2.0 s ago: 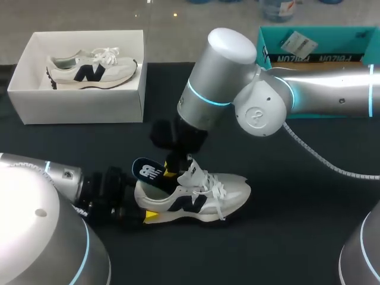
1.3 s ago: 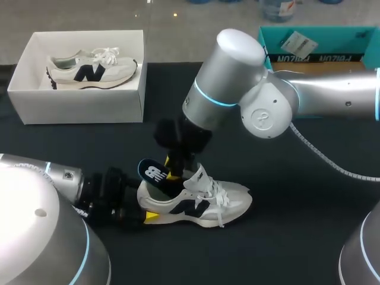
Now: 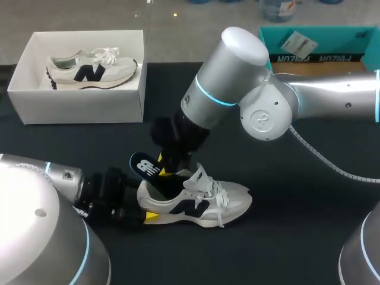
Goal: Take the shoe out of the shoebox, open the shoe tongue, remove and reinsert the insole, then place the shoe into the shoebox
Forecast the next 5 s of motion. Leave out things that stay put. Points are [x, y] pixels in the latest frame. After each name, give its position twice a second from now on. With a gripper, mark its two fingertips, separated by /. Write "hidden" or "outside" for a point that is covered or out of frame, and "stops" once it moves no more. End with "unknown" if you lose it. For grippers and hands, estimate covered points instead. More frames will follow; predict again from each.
black and blue insole: [173, 183] [175, 185] [170, 171] [166, 156] [164, 148] [164, 133] [172, 114] [198, 119] [214, 117] [225, 124] [236, 136]
robot's right gripper: [162, 175]/[160, 167] [165, 176]/[165, 175] [156, 161]/[156, 160] [150, 136]/[150, 135] [157, 131]/[157, 130] [156, 125]/[156, 124] [170, 97]/[170, 96] [198, 105]/[198, 104] [216, 104]/[216, 103] [225, 108]/[225, 107] [242, 119]/[242, 119]

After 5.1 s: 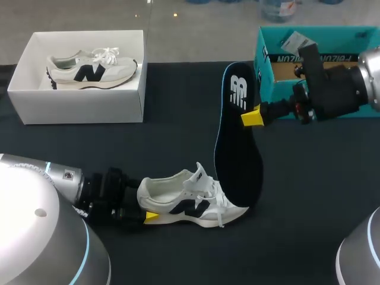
robot's left gripper: [158, 193]/[158, 216] [158, 193]/[158, 216] [158, 193]/[158, 216] [158, 191]/[157, 217] [157, 188]/[155, 216] [155, 184]/[155, 213] [154, 176]/[154, 205] [157, 168]/[155, 198] [156, 170]/[155, 201] [156, 168]/[155, 197] [155, 168]/[154, 197]

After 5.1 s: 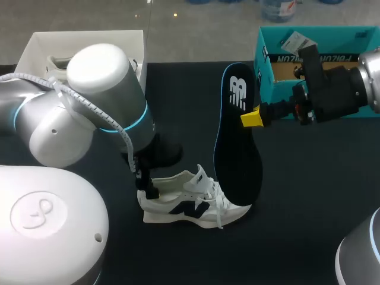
white sneaker: [195, 202] [195, 202] [195, 202] [194, 201] [194, 200] [185, 172] [187, 172] [189, 169] [195, 168] [205, 173] [211, 174]
robot's left gripper: [158, 167]/[157, 197] [171, 156]/[172, 184] [188, 159]/[189, 185] [185, 179]/[186, 185] [184, 179]/[184, 181] [183, 153]/[182, 154] [189, 150]/[188, 151] [192, 148]/[190, 148] [202, 148]/[200, 149] [213, 154]/[211, 154] [230, 149]/[215, 151]

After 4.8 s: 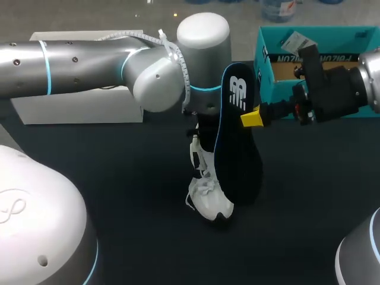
black and blue insole: [238, 139] [238, 139] [242, 134] [254, 125] [266, 115] [275, 105] [271, 95] [260, 91] [254, 89] [253, 85] [246, 82]
robot's left gripper: [220, 155]/[214, 156] [237, 129]/[210, 137] [227, 114]/[199, 127] [226, 115]/[199, 128] [233, 98]/[208, 116] [224, 76]/[207, 100] [228, 69]/[217, 95] [242, 78]/[235, 100] [250, 82]/[244, 99] [250, 90]/[249, 92] [240, 83]/[240, 85]
robot's right gripper: [243, 121]/[243, 121] [243, 121]/[243, 121] [246, 117]/[246, 117] [286, 103]/[286, 103] [291, 95]/[291, 95] [285, 86]/[285, 86] [274, 76]/[274, 76] [261, 72]/[261, 72] [252, 68]/[252, 69] [253, 67]/[253, 68] [268, 59]/[266, 72]

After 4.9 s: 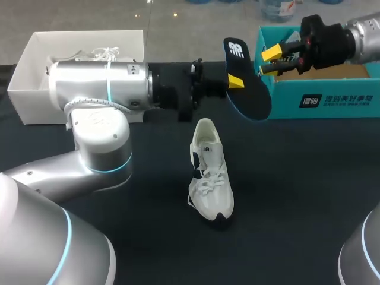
black and blue insole: [247, 83] [243, 80] [238, 72] [237, 70] [237, 66] [234, 58] [234, 57] [232, 62] [231, 71] [231, 79] [231, 80]
robot's left gripper: [243, 85]/[242, 87] [239, 81]/[239, 83] [233, 72]/[233, 74] [231, 68]/[230, 71] [232, 63]/[232, 66] [229, 57]/[229, 60] [229, 55]/[229, 57] [228, 54]/[227, 55] [227, 60]/[227, 59] [228, 66]/[228, 64] [229, 70]/[230, 68]
robot's right gripper: [263, 59]/[261, 69] [283, 62]/[280, 84] [285, 73]/[280, 97] [286, 72]/[281, 96] [287, 72]/[282, 96] [287, 71]/[282, 96] [287, 71]/[282, 96] [287, 71]/[282, 96] [277, 55]/[281, 86] [257, 39]/[275, 73] [247, 35]/[277, 60]

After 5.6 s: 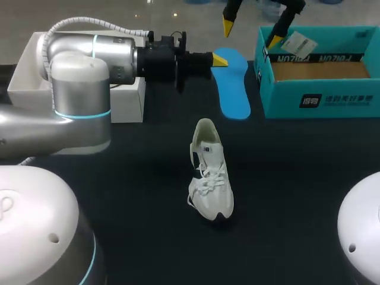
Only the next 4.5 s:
black and blue insole: [231, 81] [231, 80] [231, 80] [231, 80] [231, 81] [231, 81] [231, 79] [229, 73] [228, 65] [226, 61]
robot's left gripper: [227, 67]/[227, 65] [227, 66]/[227, 63] [226, 65]/[226, 63] [226, 65]/[226, 63] [226, 65]/[226, 63] [226, 66]/[226, 63] [226, 65]/[226, 63] [224, 59]/[225, 57] [225, 56]/[225, 55] [223, 56]/[223, 56]
robot's right gripper: [226, 37]/[263, 48] [216, 38]/[257, 41] [219, 38]/[259, 43] [219, 38]/[259, 43] [224, 33]/[262, 43] [240, 49]/[271, 66] [254, 62]/[274, 85] [266, 62]/[272, 89] [272, 64]/[272, 91] [272, 64]/[273, 91]

